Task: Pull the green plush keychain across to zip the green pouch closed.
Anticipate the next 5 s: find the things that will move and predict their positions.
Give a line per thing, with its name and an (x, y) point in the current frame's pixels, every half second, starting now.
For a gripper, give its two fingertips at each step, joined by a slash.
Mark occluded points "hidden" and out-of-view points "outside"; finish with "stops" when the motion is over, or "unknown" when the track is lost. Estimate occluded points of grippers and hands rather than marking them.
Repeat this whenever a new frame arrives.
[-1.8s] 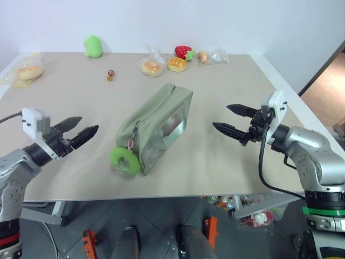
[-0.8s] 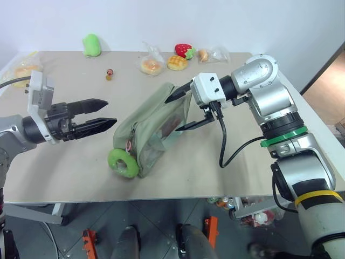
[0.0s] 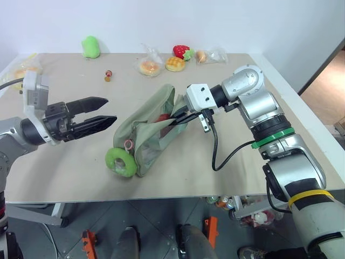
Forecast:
green pouch: (151, 129) (176, 106) (164, 106) (158, 115) stops
green plush keychain: (121, 162) (128, 107) (115, 106) (112, 118) stops
left gripper: (108, 100)/(117, 118) (110, 103)/(119, 119) (105, 100)/(115, 116) (97, 97)/(107, 112) (93, 105)/(103, 117) (91, 110)/(100, 120) (102, 108)/(111, 121) (104, 109)/(113, 121) (97, 117)/(108, 126) (100, 121)/(112, 131) (103, 117)/(116, 127)
right gripper: (169, 118)/(168, 125) (188, 83)/(184, 91) (170, 85)/(165, 92) (153, 95)/(149, 106) (184, 91)/(182, 104) (202, 93)/(198, 109) (200, 104)/(196, 115) (199, 110)/(196, 115) stops

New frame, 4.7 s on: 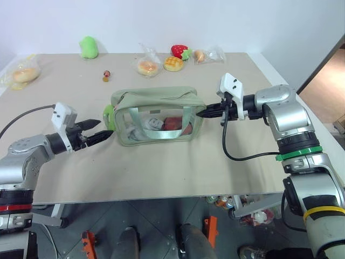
green plush keychain: (109, 119) (109, 113) (109, 106) (110, 104) (110, 102) (112, 102) (113, 101) (113, 102) (115, 99) (134, 76) (141, 81)
left gripper: (101, 121)/(114, 131) (106, 117)/(114, 124) (110, 109)/(112, 111) (109, 89)/(112, 91) (109, 69)/(112, 71) (101, 93)/(112, 106) (97, 90)/(111, 106) (101, 92)/(113, 106) (112, 94)/(113, 97) (123, 70)/(125, 74) (119, 62)/(126, 72)

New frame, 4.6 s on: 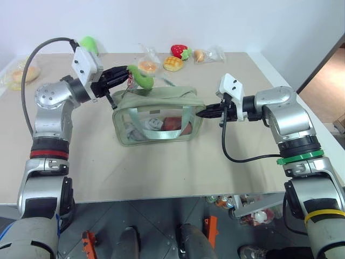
green plush keychain: (140, 77) (141, 82) (143, 87) (143, 89) (143, 88) (141, 87) stops
left gripper: (129, 67)/(130, 72) (117, 61)/(125, 72) (105, 54)/(121, 71) (93, 79)/(108, 94) (111, 110)/(119, 119) (119, 113)/(121, 115) (119, 113)/(121, 115) (118, 113)/(120, 115) (118, 113)/(120, 115) (119, 114)/(121, 116) (119, 115)/(121, 118)
right gripper: (198, 110)/(195, 114) (198, 110)/(195, 114) (197, 110)/(194, 114) (197, 109)/(194, 114) (197, 109)/(194, 114) (198, 107)/(193, 115) (206, 88)/(198, 105) (214, 53)/(203, 80) (177, 55)/(168, 81) (144, 63)/(138, 89) (136, 72)/(131, 95)

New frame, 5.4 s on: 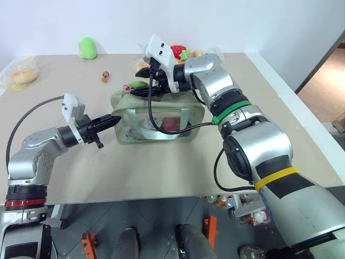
green plush keychain: (139, 86) (139, 85) (155, 77) (165, 80) (155, 84) (160, 86) (187, 83) (212, 87) (218, 113) (208, 133) (212, 125)
right gripper: (135, 75)/(130, 92) (135, 80)/(132, 86) (155, 69)/(152, 75) (164, 74)/(162, 81) (154, 80)/(152, 86) (160, 83)/(158, 90) (188, 81)/(188, 87) (212, 85)/(211, 90) (217, 113)/(216, 117) (202, 132)/(200, 136) (211, 122)/(210, 126)

